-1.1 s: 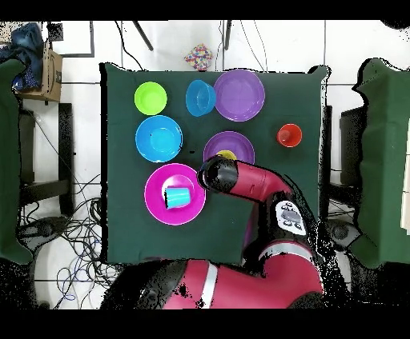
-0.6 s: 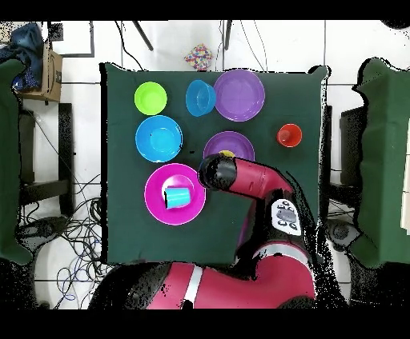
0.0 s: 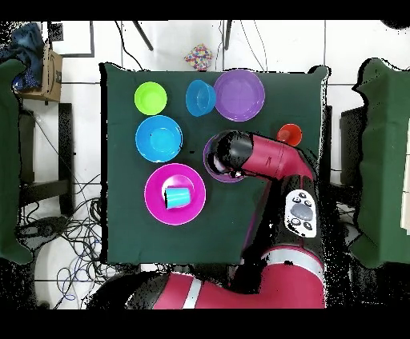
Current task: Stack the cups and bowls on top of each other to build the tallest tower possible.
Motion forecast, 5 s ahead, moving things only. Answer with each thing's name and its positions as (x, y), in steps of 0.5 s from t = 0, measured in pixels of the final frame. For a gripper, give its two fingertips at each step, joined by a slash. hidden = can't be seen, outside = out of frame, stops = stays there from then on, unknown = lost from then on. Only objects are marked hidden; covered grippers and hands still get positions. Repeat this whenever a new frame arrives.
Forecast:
gripper: (233, 158)/(238, 169) (239, 148)/(245, 160) (243, 128)/(248, 141) (236, 105)/(241, 118) (224, 98)/(230, 110) (214, 98)/(220, 109) (215, 102)/(222, 113) (221, 101)/(226, 112) (221, 102)/(227, 113) (222, 101)/(226, 113) (226, 99)/(229, 111)

